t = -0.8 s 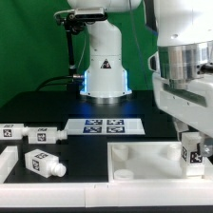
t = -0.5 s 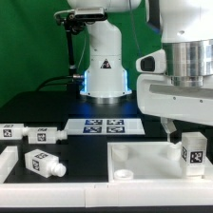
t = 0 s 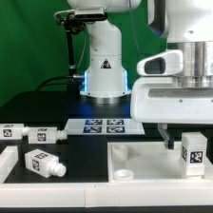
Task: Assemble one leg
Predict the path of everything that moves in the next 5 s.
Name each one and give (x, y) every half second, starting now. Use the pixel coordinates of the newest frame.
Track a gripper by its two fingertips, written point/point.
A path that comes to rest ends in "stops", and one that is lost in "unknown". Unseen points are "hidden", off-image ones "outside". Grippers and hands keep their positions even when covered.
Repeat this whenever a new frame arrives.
gripper: (175, 149)/outside (184, 150)/(209, 151) (185, 148)/(201, 152) (183, 147)/(192, 154) (175, 145)/(211, 152) (172, 148)/outside (178, 150)/(204, 151) (184, 149)/(201, 153) (193, 148)/(200, 154) (189, 147)/(204, 156) (179, 148)/outside

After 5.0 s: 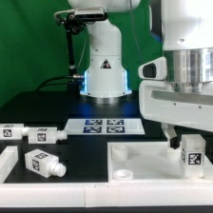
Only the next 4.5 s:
white table leg with tags: (193, 157) (192, 157) (192, 157) (193, 157) (192, 157) (191, 157) (191, 157) (190, 157) (185, 156) (183, 156)
white square tabletop: (157, 164) (157, 164) (157, 164) (157, 163) (157, 163) (156, 163) (156, 163) (155, 163) (151, 161) (150, 161)
gripper: (179, 148)/outside (174, 152)/outside (185, 152)/(203, 153) (187, 150)/(197, 155) (193, 149)/(195, 155) (187, 147)/outside (181, 149)/outside (181, 151)/(205, 154) (176, 151)/(193, 155) (174, 150)/(192, 154)

